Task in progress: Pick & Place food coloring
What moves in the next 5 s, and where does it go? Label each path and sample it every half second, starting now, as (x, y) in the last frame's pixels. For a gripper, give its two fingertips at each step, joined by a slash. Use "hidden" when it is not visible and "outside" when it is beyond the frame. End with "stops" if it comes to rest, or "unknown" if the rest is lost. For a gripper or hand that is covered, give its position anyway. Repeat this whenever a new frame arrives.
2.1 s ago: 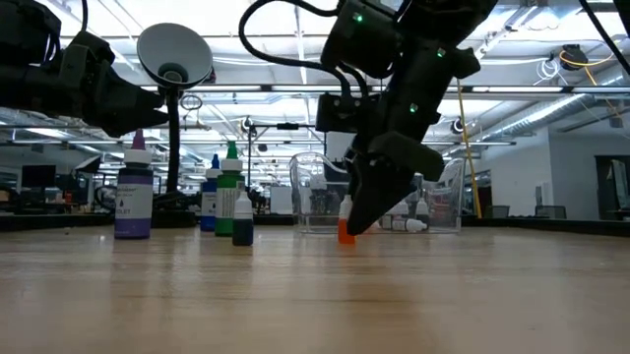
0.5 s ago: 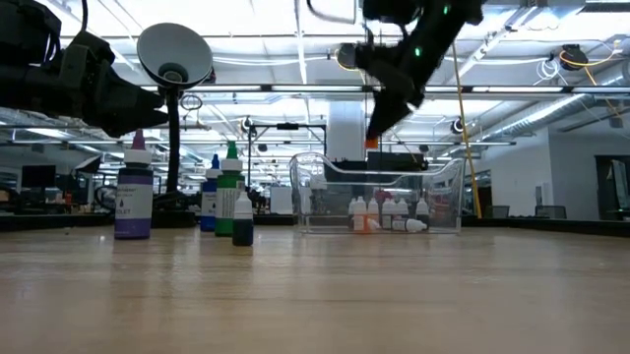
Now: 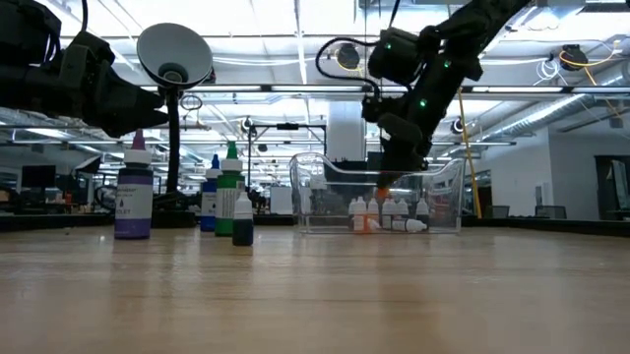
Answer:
small orange dye bottle: (384, 184) (387, 213) stops
small dark dye bottle: (243, 220) (243, 220) (243, 220) (243, 220) (243, 220) (243, 220) (243, 220) (243, 220) (273, 156) (364, 143) (379, 197)
robot's right gripper: (383, 180)/(384, 180) (387, 208)/(388, 208) (384, 203)/(387, 201) (335, 94)/(338, 102) (285, 136)/(285, 137) (258, 197)/(261, 195) (251, 216)/(254, 213) (252, 218)/(254, 215) (278, 159)/(278, 158) (362, 143)/(364, 142) (377, 186)/(378, 186)

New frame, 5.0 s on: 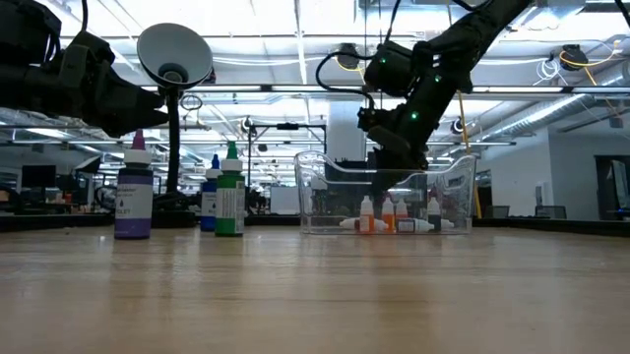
small dark dye bottle: (379, 197) (378, 209) stops
robot's right gripper: (377, 186)/(378, 186) (374, 194)/(376, 194) (372, 192)/(377, 192) (396, 106)/(401, 111) (494, 73)/(497, 80) (511, 84)/(509, 95) (491, 53)/(483, 64) (480, 100)/(476, 107) (477, 117)/(475, 123) stops

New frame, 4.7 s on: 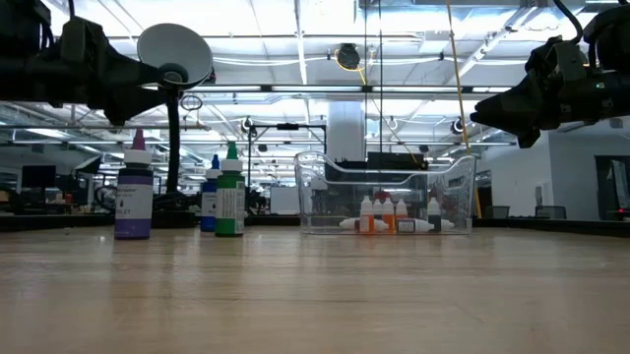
large blue dye bottle: (215, 197) (215, 197) (215, 197) (215, 197) (214, 197) (214, 197) (223, 175) (238, 139) (301, 100) (318, 163) (318, 186)
robot's left gripper: (175, 96)/(169, 74) (186, 105)/(184, 77) (220, 148)/(220, 150) (222, 172)/(220, 182) (223, 201)/(214, 206) (224, 199)/(215, 204) (222, 199)/(217, 203) (236, 162)/(234, 165) (308, 78)/(309, 80) (327, 171)/(325, 173) (322, 190)/(321, 190)

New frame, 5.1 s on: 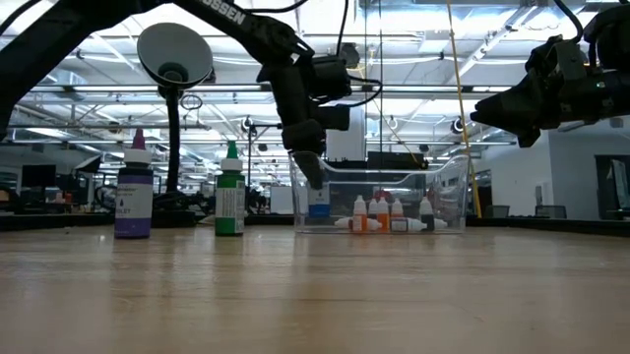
large green dye bottle: (230, 194) (230, 194) (230, 194) (230, 194) (230, 194) (230, 194) (230, 194) (230, 194) (234, 165) (285, 100) (314, 132)
robot's left gripper: (322, 190)/(322, 190) (319, 168)/(320, 175) (264, 106)/(264, 99) (224, 157)/(213, 156) (234, 184)/(222, 187) (241, 185)/(231, 187) (240, 190)/(232, 192) (237, 194)/(228, 198) (234, 190)/(228, 192) (301, 50)/(301, 51) (321, 143)/(317, 144)

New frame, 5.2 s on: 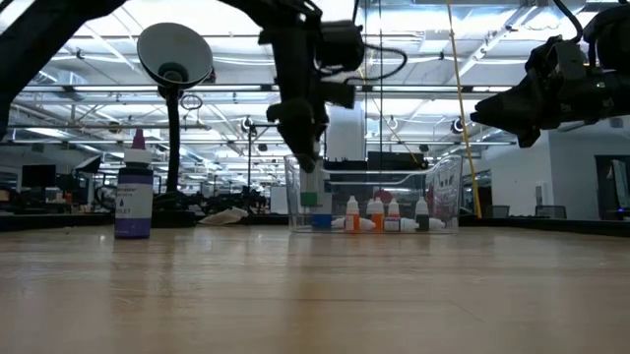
small orange dye bottle: (378, 214) (378, 214) (370, 214) stops
large green dye bottle: (311, 174) (309, 177) (305, 188) (303, 196) stops
large violet dye bottle: (135, 190) (135, 190) (135, 190) (135, 190) (135, 190) (135, 190) (135, 190) (151, 176) (178, 154) (248, 84) (295, 116)
robot's left gripper: (316, 171)/(312, 172) (311, 178)/(311, 179) (303, 196)/(302, 197) (306, 188)/(307, 195) (278, 131)/(276, 130) (166, 136)/(156, 135) (133, 180)/(123, 181) (141, 197)/(129, 199) (147, 195)/(138, 198) (257, 89)/(255, 85) (306, 111)/(304, 113)

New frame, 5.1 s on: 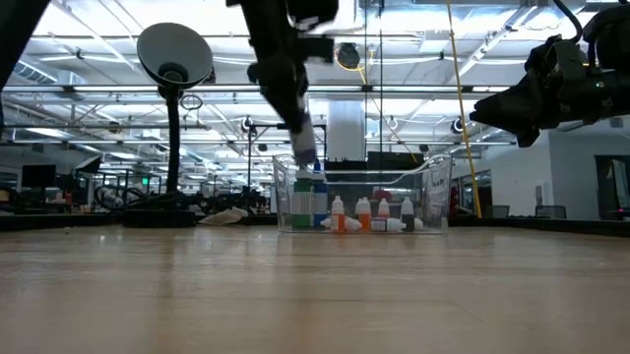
large violet dye bottle: (300, 131) (298, 185) (297, 190) (295, 194) stops
robot's left gripper: (304, 133)/(301, 134) (297, 187)/(295, 189) (296, 194)/(293, 197) (296, 194)/(295, 198) (291, 146)/(293, 146) (175, 90)/(189, 80) outside outside outside outside outside

